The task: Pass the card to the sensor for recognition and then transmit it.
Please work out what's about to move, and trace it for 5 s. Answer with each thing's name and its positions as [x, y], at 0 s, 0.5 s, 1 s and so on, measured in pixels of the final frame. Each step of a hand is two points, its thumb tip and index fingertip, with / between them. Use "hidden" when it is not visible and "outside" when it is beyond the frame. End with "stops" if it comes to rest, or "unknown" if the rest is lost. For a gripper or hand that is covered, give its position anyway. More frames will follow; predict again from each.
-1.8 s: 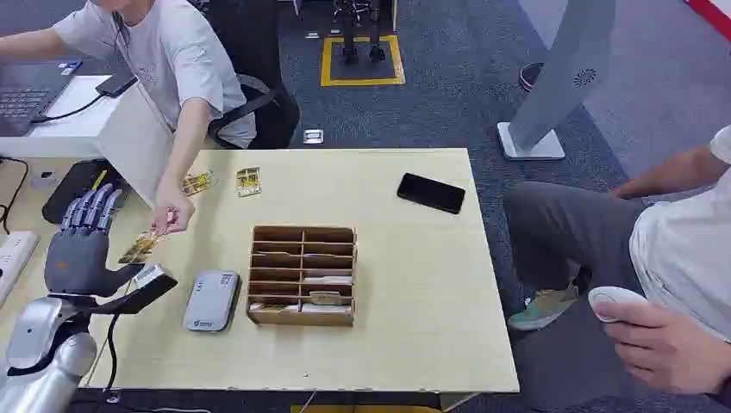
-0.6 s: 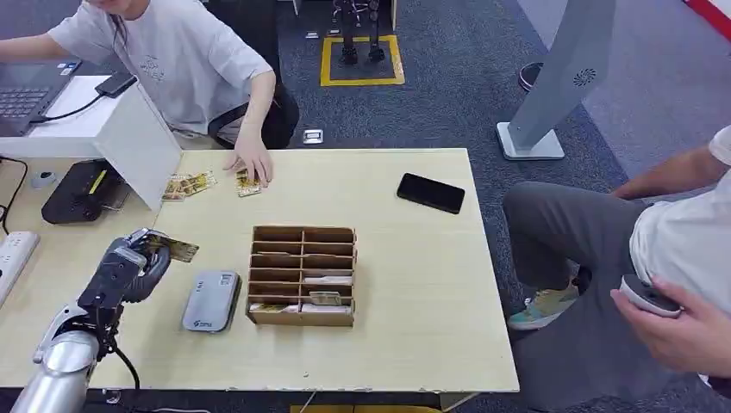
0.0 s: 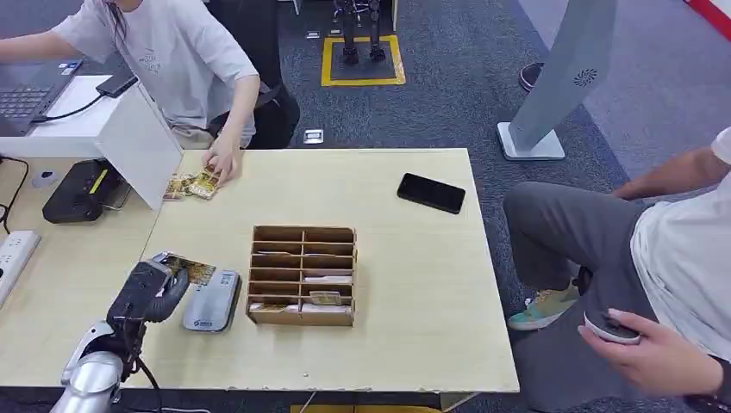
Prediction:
yellow printed card: [190, 269] [193, 276] [194, 283] [187, 287] [183, 286] [188, 284] [138, 226] [103, 188] [103, 184] [106, 186] [123, 160]
yellow printed card: [206, 183] [186, 186] [174, 189] stops
white computer mouse: [612, 329] [605, 337] [598, 348] [593, 357] [606, 350] [636, 331] [615, 295] [595, 269] [589, 273] [660, 275] hidden
five-fingered robot hand: [184, 273]/[171, 259] [188, 281]/[176, 267] [189, 288]/[177, 272] [184, 291]/[174, 275] [180, 291]/[170, 275] [185, 287]/[171, 273] [136, 232]/[117, 222] [100, 192]/[81, 183] [101, 188]/[88, 177] [102, 191]/[88, 180] [147, 209]/[75, 162]
human hand on the left: [204, 164]/[215, 179] [189, 171]/[198, 186] [178, 174]/[185, 188] [175, 173]/[180, 185] [185, 180]/[192, 192] [213, 196]/[223, 206] [217, 198]/[224, 208] [147, 155]/[162, 179] [135, 169]/[127, 183] [138, 171]/[128, 185] [150, 152]/[143, 161]
human hand on the right: [610, 313]/[579, 329] [602, 322]/[574, 339] [593, 334]/[569, 353] [588, 343]/[567, 365] [604, 336]/[576, 354] [643, 316]/[598, 330] [612, 278]/[584, 296] [605, 256]/[567, 268] [594, 258]/[560, 270] [681, 269]/[625, 267] [709, 243]/[704, 266]

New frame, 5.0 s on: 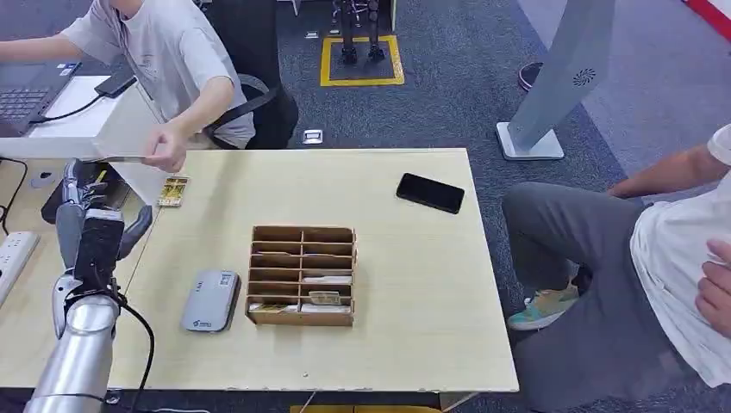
yellow printed card: [123, 160] [161, 174] [175, 183] [172, 194] [172, 192] [172, 189] [175, 191] [175, 191] [176, 191] [176, 188] [177, 181]
white computer mouse: hidden hidden hidden hidden [664, 284] [643, 301] [637, 302] [637, 300] stops
five-fingered robot hand: [147, 209]/[75, 162] [151, 218]/[77, 165] [207, 275]/[153, 200] [302, 349]/[287, 283] [312, 365]/[305, 301] [299, 361]/[299, 300] [281, 355]/[280, 292] [280, 349]/[276, 286] [278, 342]/[271, 281] [277, 337]/[268, 275] [275, 331]/[264, 270]
human hand on the left: [150, 152]/[143, 161] [174, 162]/[175, 174] [179, 171]/[185, 184] [171, 189]/[177, 210] [168, 189]/[174, 202] [174, 170]/[174, 209] [174, 194]/[168, 204] [174, 195]/[168, 206] [174, 197]/[168, 207] [177, 187]/[173, 203] [182, 171]/[180, 196]
human hand on the right: [709, 243]/[704, 266] [707, 236]/[701, 258] [714, 238]/[708, 261] [689, 248]/[686, 269] [668, 282]/[636, 276] [649, 297]/[616, 294] [643, 298]/[610, 298] [643, 296]/[610, 295] stops

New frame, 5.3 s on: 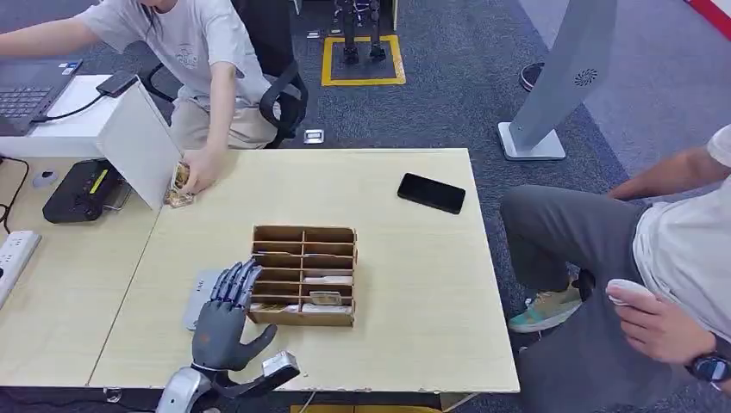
five-fingered robot hand: [274, 326]/[260, 267] [274, 324]/[260, 264] [274, 323]/[261, 263] [275, 324]/[269, 266] [274, 323]/[268, 264] [272, 320]/[267, 266] [269, 314]/[268, 276] [267, 312]/[265, 279] [265, 309]/[263, 282] [264, 309]/[259, 278] [270, 314]/[256, 259]
human hand on the left: [185, 165]/[182, 192] [184, 164]/[179, 196] [183, 168]/[179, 201] [177, 170]/[181, 200] [173, 180]/[172, 203] [173, 189]/[168, 204] [176, 190]/[171, 204] [190, 196]/[188, 210] [204, 203]/[205, 216] [215, 208]/[219, 221] [217, 206]/[223, 222]

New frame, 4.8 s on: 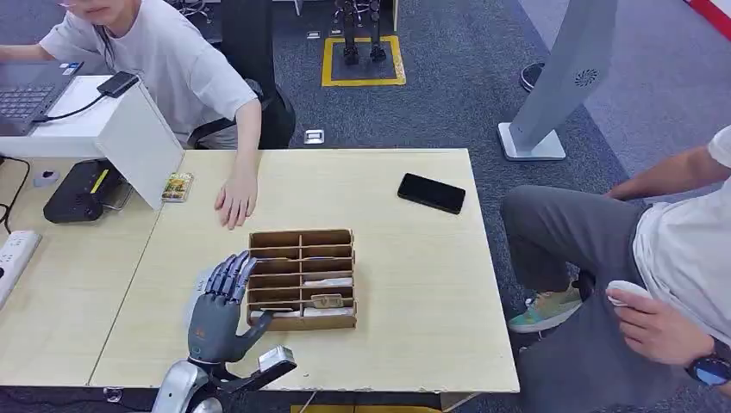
white computer mouse: [630, 297] [653, 282] [668, 280] [659, 282] [650, 284] [645, 285] [646, 280] [643, 275] [632, 279] [620, 282] [619, 285]
five-fingered robot hand: [270, 314]/[256, 259] [271, 314]/[257, 258] [272, 314]/[255, 257] [278, 330]/[268, 270] [285, 347]/[280, 283] [283, 345]/[283, 285] [279, 334]/[281, 280] [280, 332]/[284, 278] [283, 331]/[290, 278] [286, 330]/[296, 278] [281, 321]/[291, 272]
human hand on the left: [217, 206]/[223, 225] [218, 206]/[223, 219] [258, 229]/[278, 233] [256, 234]/[275, 236] [254, 238]/[273, 238] stops
human hand on the right: [638, 293]/[608, 292] [659, 281]/[628, 275] [675, 280]/[646, 269] [666, 281]/[636, 273] [657, 282]/[626, 277] [652, 282]/[621, 278] [652, 278]/[623, 273] [650, 273]/[621, 268] [640, 276]/[611, 274] [630, 280]/[600, 280] [629, 283]/[600, 283]

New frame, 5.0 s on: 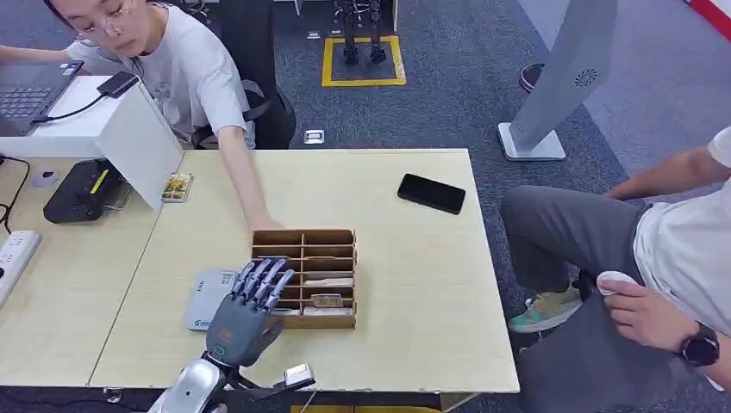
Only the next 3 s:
yellow printed card: [278, 309] [278, 306] [276, 306] [275, 305] [186, 163] [152, 133] [118, 102]
white computer mouse: [619, 285] [620, 286] [628, 280] hidden [724, 194] [697, 222] [671, 251]
five-fingered robot hand: [281, 321]/[291, 272] [278, 314]/[278, 302] [274, 310]/[276, 298] [273, 309]/[274, 296] [172, 159]/[184, 151] [141, 130]/[149, 120] [110, 101]/[114, 89]
human hand on the left: [254, 240]/[272, 240] [252, 240]/[273, 238] [251, 242]/[273, 241] [251, 242]/[273, 241] [248, 242]/[272, 237] [191, 184]/[204, 184] [135, 127]/[137, 131]
human hand on the right: [629, 283]/[600, 283] [630, 284]/[602, 285] [637, 278]/[608, 277] outside [729, 205]/[708, 225] [711, 223]/[677, 238] [693, 241]/[645, 251]

